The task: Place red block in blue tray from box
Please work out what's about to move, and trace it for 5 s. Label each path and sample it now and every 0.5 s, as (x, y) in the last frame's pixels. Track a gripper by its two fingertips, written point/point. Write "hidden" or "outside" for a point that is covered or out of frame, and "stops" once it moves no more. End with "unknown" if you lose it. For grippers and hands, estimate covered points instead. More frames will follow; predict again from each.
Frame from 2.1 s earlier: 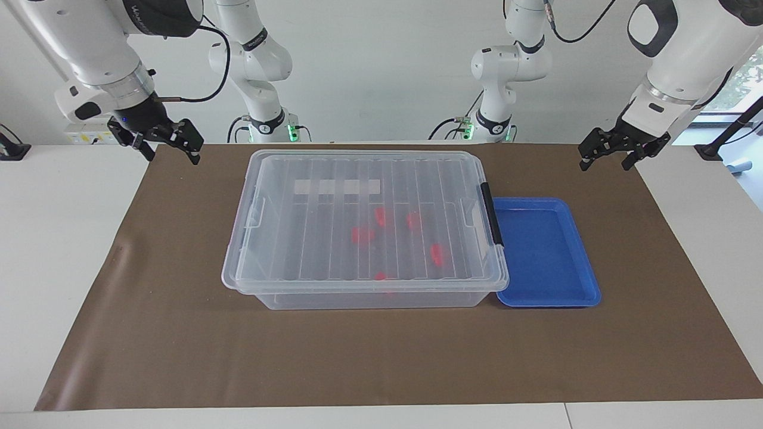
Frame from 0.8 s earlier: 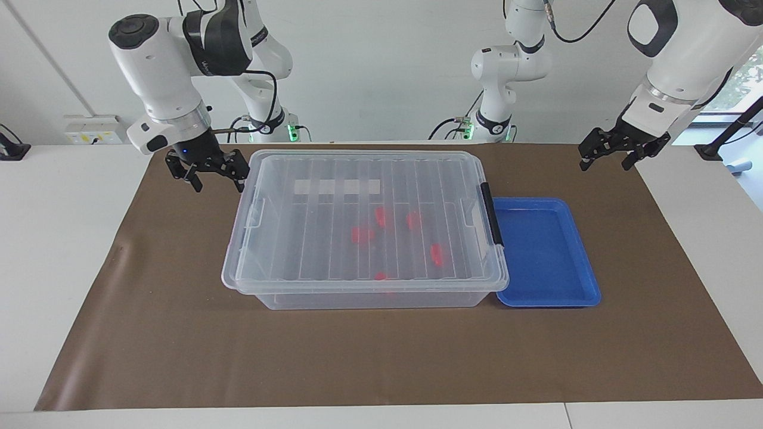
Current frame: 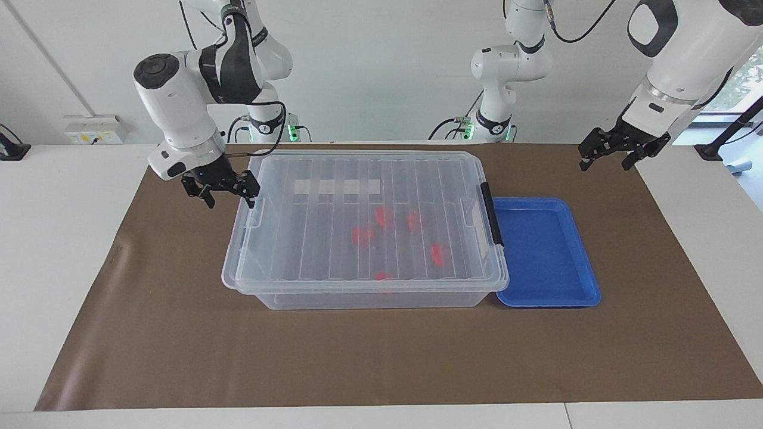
clear plastic box lid: (365, 218) (358, 218) (333, 217) (307, 217) (289, 217) (280, 217) (273, 217) stops
robot's left gripper: (587, 167)/(626, 165) (587, 167)/(626, 165) (587, 167)/(626, 165) (587, 167)/(626, 165) (586, 167)/(625, 166) (560, 170)/(601, 170) (469, 190)/(506, 190) (429, 233)/(462, 231) (416, 247)/(446, 245) (426, 252)/(443, 250) (435, 240)/(447, 239)
robot's right gripper: (217, 209)/(253, 210) (205, 210)/(241, 211) (181, 212)/(217, 211) (156, 211)/(193, 208) (139, 209)/(176, 205) (127, 207)/(165, 202) (124, 207)/(163, 201) (135, 171)/(178, 165) (158, 155)/(201, 152) stops

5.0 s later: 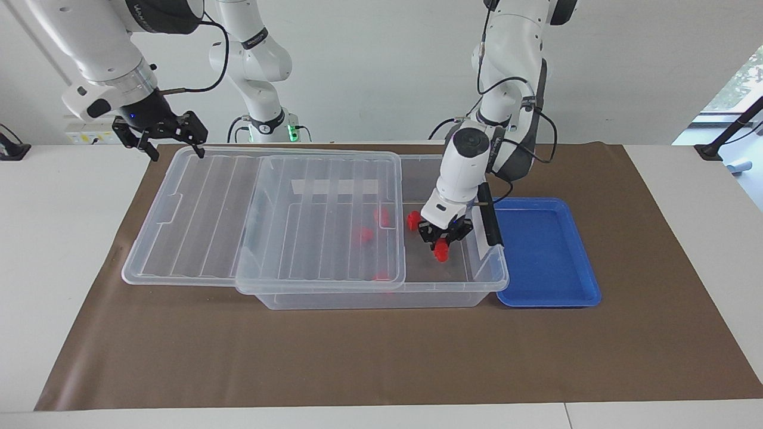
clear plastic box lid: (272, 217) (272, 217) (272, 217) (272, 217) (287, 217) (330, 218) (349, 218) (362, 218) stops
red block: (441, 249) (465, 211) (502, 222) (540, 232) (540, 251) (544, 261) stops
robot's left gripper: (434, 240)/(446, 239) (456, 209)/(469, 208) (517, 212)/(530, 212) (531, 235)/(543, 236) (530, 257)/(542, 257) (531, 258)/(555, 258) (537, 244)/(571, 244) (560, 203)/(598, 203) (590, 180)/(630, 180) (591, 164)/(631, 165) (587, 162)/(627, 163)
robot's right gripper: (157, 158)/(200, 155) (144, 171)/(170, 169) (133, 193)/(133, 193) (142, 211)/(142, 211) (167, 216)/(167, 216) (203, 219)/(204, 219) (227, 217)/(228, 217) (234, 216)/(235, 216) (213, 192)/(213, 192) (182, 157)/(190, 158) (153, 160)/(192, 163)

